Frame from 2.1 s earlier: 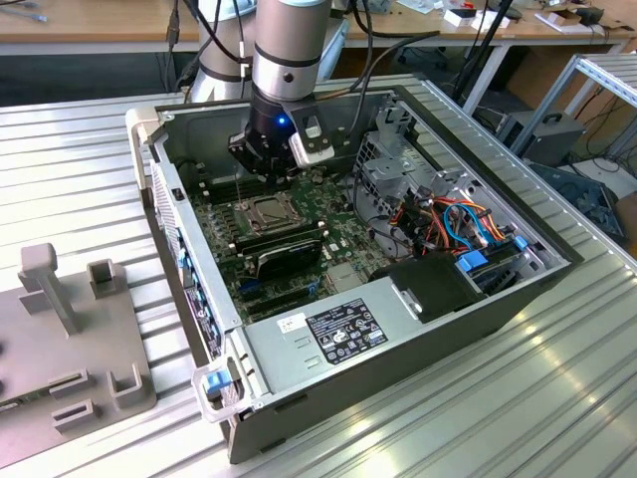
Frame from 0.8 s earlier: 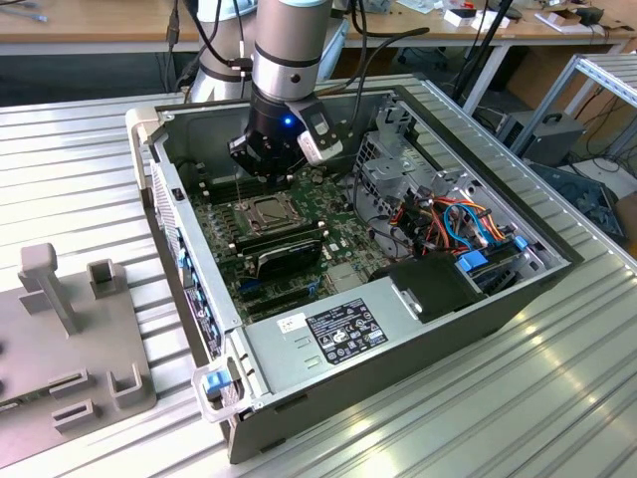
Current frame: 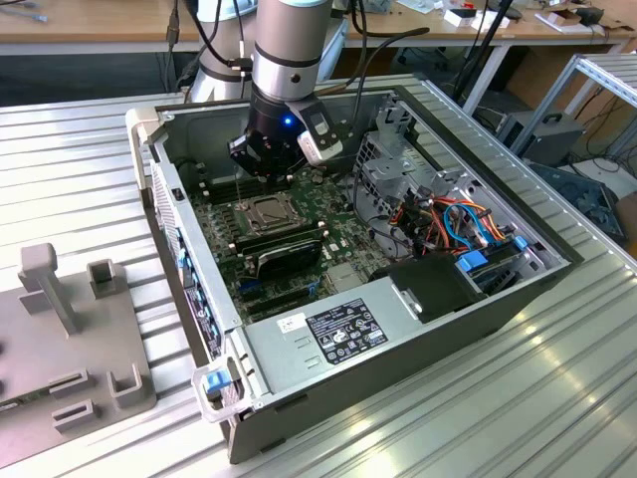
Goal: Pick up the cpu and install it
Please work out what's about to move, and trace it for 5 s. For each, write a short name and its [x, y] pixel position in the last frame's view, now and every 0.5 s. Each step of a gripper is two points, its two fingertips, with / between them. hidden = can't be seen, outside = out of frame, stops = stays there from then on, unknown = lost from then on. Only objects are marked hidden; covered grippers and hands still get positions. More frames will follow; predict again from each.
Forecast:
gripper: [269, 189]/[269, 189] [269, 189]/[269, 189] [269, 189]/[269, 189] [269, 189]/[268, 189] [269, 189]/[268, 189] [266, 189]/[266, 190] [261, 191]/[260, 191] [253, 192]/[253, 192] stops

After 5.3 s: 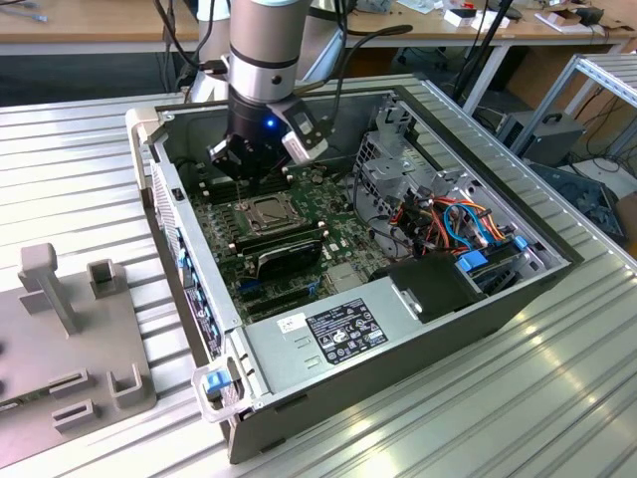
metal CPU socket lever: [238, 189] [238, 189] [238, 189] [238, 189] [238, 189] [238, 189] [238, 189] [238, 189] [240, 189] [245, 188] [256, 188]
gripper: [252, 192]/[252, 192] [248, 192]/[248, 192] [245, 193]/[244, 193] [239, 194]/[239, 194] [233, 196]/[233, 196] [232, 193]/[232, 194] [231, 190]/[231, 190] [231, 188]/[230, 188] [231, 187]/[231, 187] [242, 185]/[241, 185] [248, 183]/[248, 184]

